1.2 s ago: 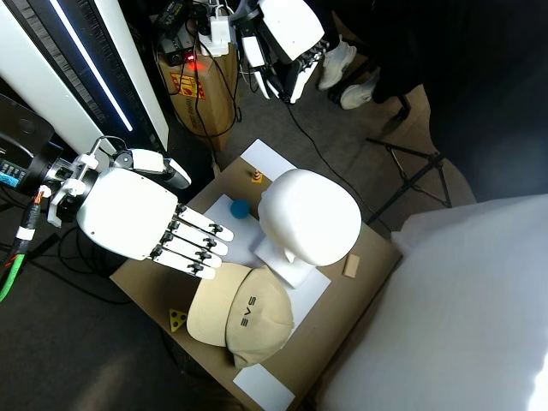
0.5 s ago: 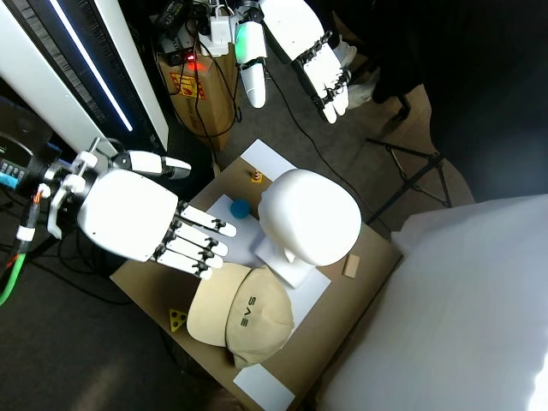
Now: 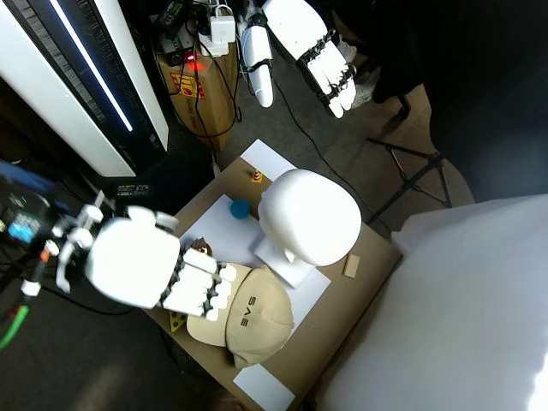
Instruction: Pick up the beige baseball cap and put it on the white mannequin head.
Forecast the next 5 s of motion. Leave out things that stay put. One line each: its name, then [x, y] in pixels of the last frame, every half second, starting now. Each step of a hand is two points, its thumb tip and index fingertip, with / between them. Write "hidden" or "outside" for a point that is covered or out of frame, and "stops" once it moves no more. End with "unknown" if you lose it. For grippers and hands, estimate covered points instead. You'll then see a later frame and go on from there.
beige baseball cap: [242, 313] [242, 313] [242, 313] [242, 313] [242, 313] [242, 313] [240, 315] [245, 335] [285, 353] [349, 310] [368, 262]
left robot hand: [181, 228]/[234, 273] [186, 277]/[228, 286] [205, 296]/[244, 301] [214, 298]/[249, 302] [216, 299]/[250, 303] [222, 303]/[252, 305] [229, 308]/[255, 309] [252, 327]/[280, 326] [314, 326]/[351, 326] [380, 259]/[416, 251] [380, 205]/[412, 185]
right robot hand: [266, 105]/[339, 116] [264, 116]/[331, 128] [268, 119]/[335, 131] [262, 123]/[332, 134] [262, 127]/[333, 138] [266, 131]/[334, 142] [283, 137]/[347, 146] [292, 140]/[354, 150] [294, 138]/[355, 147] [300, 133]/[359, 140] [302, 129]/[361, 136]

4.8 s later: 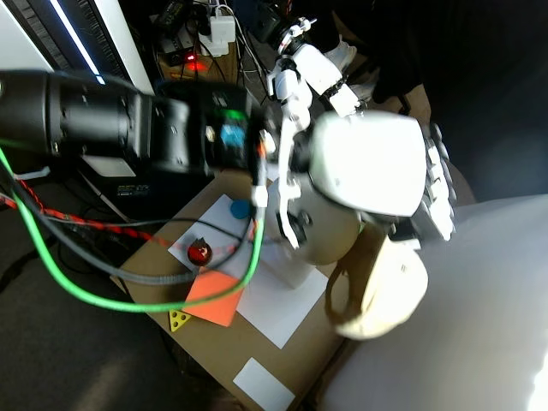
beige baseball cap: [377, 271] [354, 249] [332, 228] [309, 206] [306, 205] [302, 205] stops
left robot hand: [401, 211]/[435, 190] [349, 198]/[377, 178] [297, 184]/[319, 165] [245, 171]/[260, 152] [230, 176]/[248, 151] [216, 181]/[235, 151] [203, 186]/[224, 151] [196, 194]/[216, 158] [190, 198]/[211, 166] [184, 201]/[207, 176] [178, 176]/[193, 158]
right robot hand: [302, 130]/[361, 137] [302, 128]/[361, 136] [302, 126]/[361, 134] [301, 124]/[361, 133] [301, 123]/[361, 131] [300, 122]/[360, 130] [303, 121]/[365, 126] [317, 116]/[391, 114] [310, 108]/[362, 109] [298, 100]/[319, 107] [292, 98]/[307, 86]

